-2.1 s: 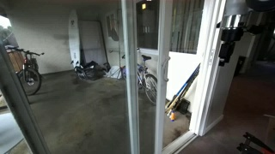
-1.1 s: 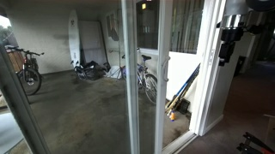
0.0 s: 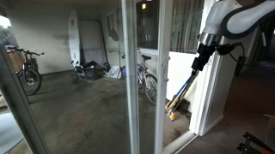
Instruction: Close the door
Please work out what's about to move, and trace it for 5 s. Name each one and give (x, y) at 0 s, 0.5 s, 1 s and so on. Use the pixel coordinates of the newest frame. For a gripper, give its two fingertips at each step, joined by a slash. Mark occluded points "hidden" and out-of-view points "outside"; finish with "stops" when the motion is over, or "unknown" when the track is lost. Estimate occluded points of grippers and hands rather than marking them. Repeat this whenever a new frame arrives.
gripper: (200, 71)/(193, 75) (199, 76)/(192, 80) (196, 77)/(190, 81) (194, 79)/(188, 83) (194, 79)/(187, 84) (186, 76)/(179, 81) (182, 71)/(175, 78) (177, 70)/(169, 77) (170, 76)/(161, 83) (167, 77)/(159, 85) (164, 73)/(156, 81)

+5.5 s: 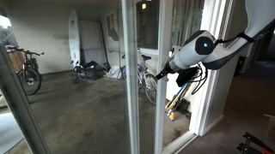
gripper: (167, 70)/(157, 77) (170, 69)/(160, 75) (172, 70)/(162, 76) (177, 70)/(167, 75) (178, 71)/(168, 76) (173, 70)/(163, 76) (173, 66)/(163, 71) (173, 66)/(163, 71) (174, 67)/(163, 70) (177, 63)/(167, 64) (177, 63)/(167, 64)

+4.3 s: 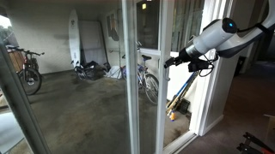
white-framed sliding glass door: (90, 74) (91, 74) (91, 74) (91, 74) (91, 74) (91, 74) (91, 74) (91, 74) (93, 74) (99, 74) (106, 74)
gripper: (175, 65)/(165, 67) (177, 63)/(167, 64) (176, 63)/(166, 65) (175, 72)/(165, 74) (174, 77)/(164, 81) (169, 75)/(160, 80) (171, 68)/(161, 72) (171, 67)/(162, 71) (174, 69)/(164, 71) (183, 68)/(173, 68) (192, 65)/(182, 65)

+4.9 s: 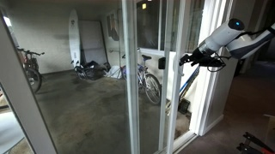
white-framed sliding glass door: (104, 74) (115, 74) (124, 73) (128, 73) (134, 73) (140, 72) (144, 72) (146, 72) stops
gripper: (191, 66)/(181, 65) (198, 63)/(188, 63) (201, 62)/(190, 62) (203, 61)/(193, 59) (206, 60)/(196, 58) (209, 59)/(199, 58) (211, 59)/(200, 57) (211, 60)/(201, 59) (211, 62)/(201, 61) (210, 62)/(200, 62) (208, 65)/(199, 65)

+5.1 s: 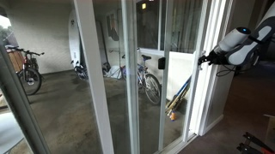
gripper: (208, 65)/(199, 65) (209, 64)/(199, 63) (211, 69)/(201, 68) (230, 75)/(219, 73) (223, 73)/(214, 73) (209, 71)/(201, 71) (208, 64)/(199, 64) (210, 63)/(201, 63) (208, 64)/(200, 64) (208, 66)/(199, 65) (209, 66)/(201, 66)

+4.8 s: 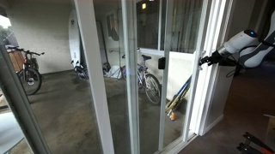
gripper: (208, 65)/(200, 65) (224, 66)/(214, 66) (228, 66)/(219, 66) (214, 67)/(206, 68) (213, 67)/(205, 67) (210, 65)/(201, 65) (209, 64)/(201, 64) (207, 65)/(199, 64) (205, 63)/(197, 63) (206, 63)/(199, 63) (223, 68)/(215, 69)

